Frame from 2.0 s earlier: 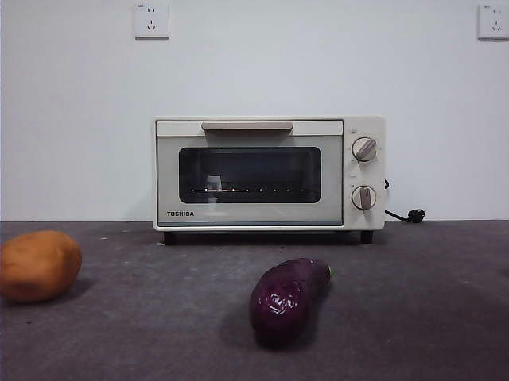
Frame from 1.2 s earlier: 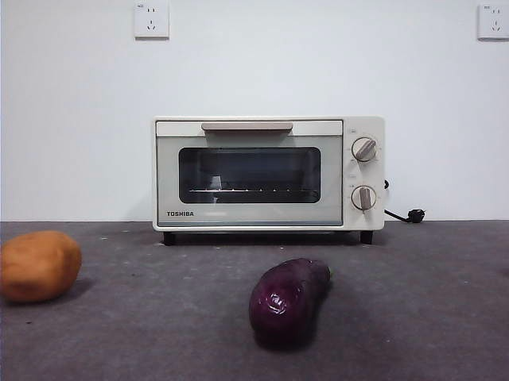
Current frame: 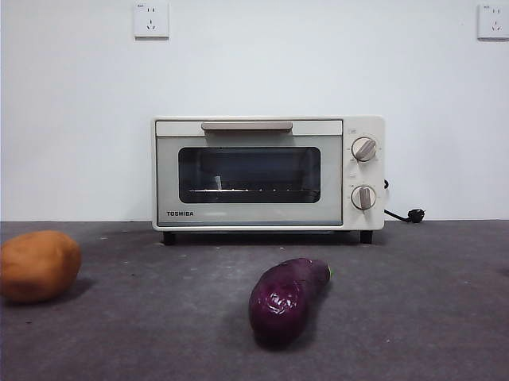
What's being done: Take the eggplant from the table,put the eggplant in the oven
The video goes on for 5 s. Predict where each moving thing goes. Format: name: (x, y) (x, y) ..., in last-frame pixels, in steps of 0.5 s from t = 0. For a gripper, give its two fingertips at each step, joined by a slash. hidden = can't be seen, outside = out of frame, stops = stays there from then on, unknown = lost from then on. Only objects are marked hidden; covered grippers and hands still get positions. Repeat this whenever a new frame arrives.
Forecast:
left gripper: outside outside outside outside outside (186, 52)/(188, 48) (211, 87)/(214, 84) (223, 107)/(225, 103) (225, 119)/(227, 115) (226, 121)/(228, 119) (245, 126)/(248, 123)

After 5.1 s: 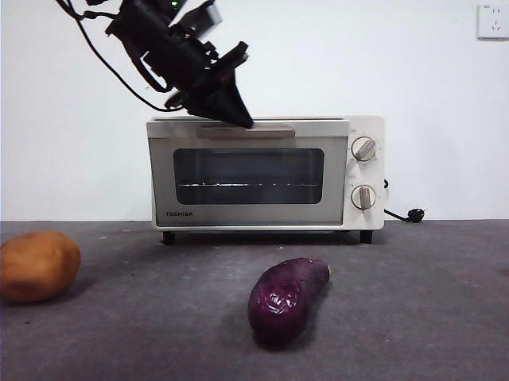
toaster oven door: (248, 173) (247, 185) (246, 214) (246, 231) stops
left gripper: (251, 128)/(254, 124) (261, 159)/(265, 154) (261, 173)/(266, 168) (260, 147)/(264, 143) outside outside outside outside outside outside outside
right gripper: outside outside outside outside outside outside outside outside (302, 95)/(384, 125) (251, 185)/(355, 216) (227, 276)/(352, 294)

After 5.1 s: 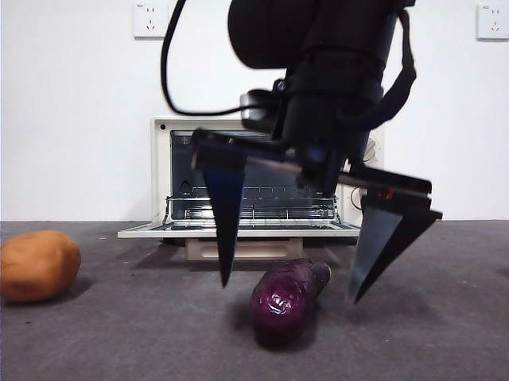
purple eggplant: (287, 299) (279, 298) (254, 145) (278, 151) (258, 171) (265, 179) (264, 180) (268, 180) stops
right gripper: (224, 287)/(352, 302) (245, 314)/(304, 313) (225, 148)/(275, 164) (258, 150)/(288, 166) (239, 173)/(265, 184) (245, 171)/(272, 184) (249, 132)/(285, 150) (265, 21)/(300, 25) outside outside outside

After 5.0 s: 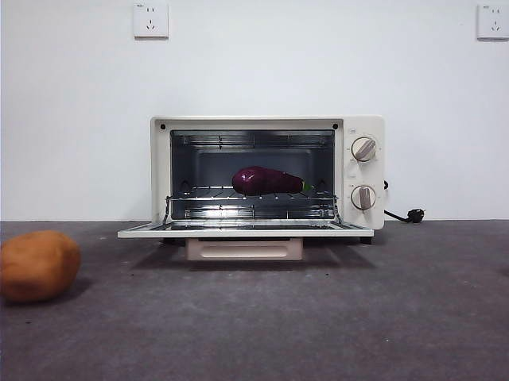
purple eggplant: (269, 181) (269, 181) (269, 181) (269, 181) (269, 181) (269, 181) (269, 181) (269, 181) (270, 179) (272, 175) (272, 170)
toaster oven door: (246, 233) (246, 233) (246, 233) (246, 233) (246, 233) (246, 233) (246, 233) (246, 233) (247, 227) (250, 212) (251, 190)
left gripper: outside outside outside (83, 96)/(87, 93) (97, 186)/(102, 182) (111, 219)/(116, 215) (109, 242)/(115, 237) (127, 243)/(132, 238) (137, 242)/(142, 236) (146, 232)/(151, 227) (158, 205)/(161, 201)

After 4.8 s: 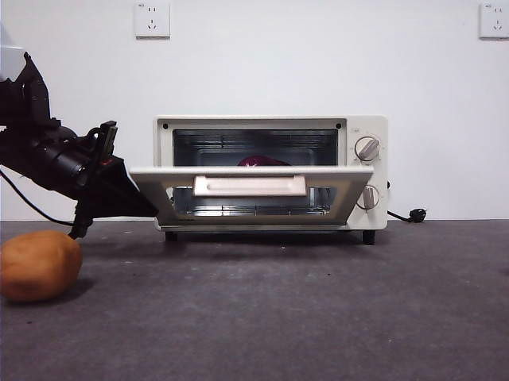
toaster oven door: (251, 196) (251, 179) (251, 173) stops
left gripper: (155, 216)/(158, 211) (164, 188)/(166, 184) (169, 160)/(172, 155) (168, 163)/(170, 159) (159, 117)/(161, 114) (140, 51)/(142, 48) outside outside outside outside outside

